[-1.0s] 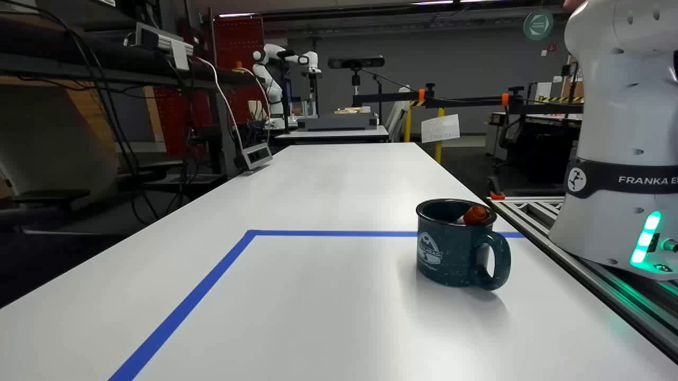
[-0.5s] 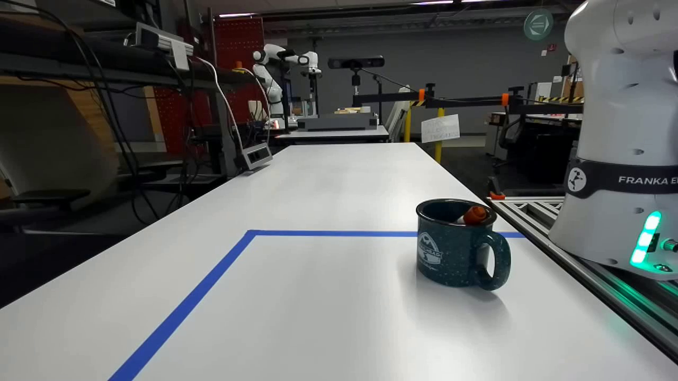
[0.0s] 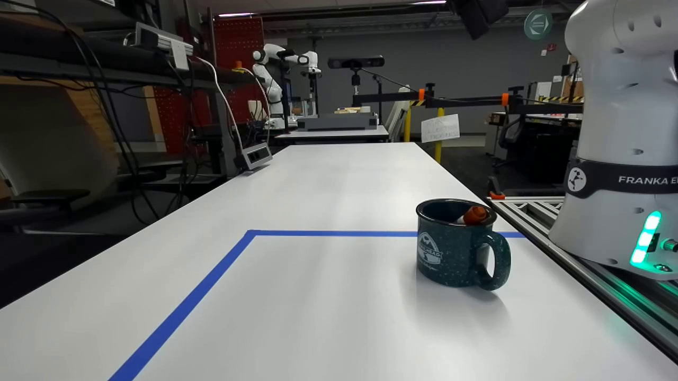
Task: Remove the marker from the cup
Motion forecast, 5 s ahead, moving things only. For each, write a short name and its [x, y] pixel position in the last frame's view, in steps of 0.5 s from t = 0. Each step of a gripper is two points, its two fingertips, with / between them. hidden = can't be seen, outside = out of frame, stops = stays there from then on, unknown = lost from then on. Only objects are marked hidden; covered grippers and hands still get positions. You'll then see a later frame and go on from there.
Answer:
gripper: [480, 38]/[496, 25] [489, 73]/[486, 56] [486, 114]/[462, 103] [469, 142]/[430, 137] [467, 150]/[427, 149] [477, 165]/[436, 173] [480, 185]/[448, 195] [477, 193]/[449, 203] [475, 205]/[451, 213] [475, 211]/[452, 218] [476, 216]/[456, 222]

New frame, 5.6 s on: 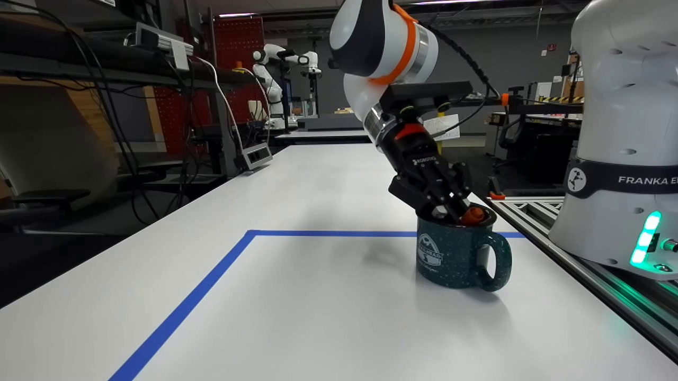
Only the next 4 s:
orange-capped marker: [457, 234] [468, 205] [453, 148] [392, 168] [366, 216] [362, 242] [365, 248] [369, 248] [372, 247]
gripper: [472, 226]/[461, 230] [487, 200]/[476, 203] [473, 132]/[462, 132] [401, 168]/[390, 169] [377, 222]/[367, 225] [374, 244]/[365, 248] [393, 223]/[372, 240] [398, 173]/[384, 193] [371, 132]/[364, 145]

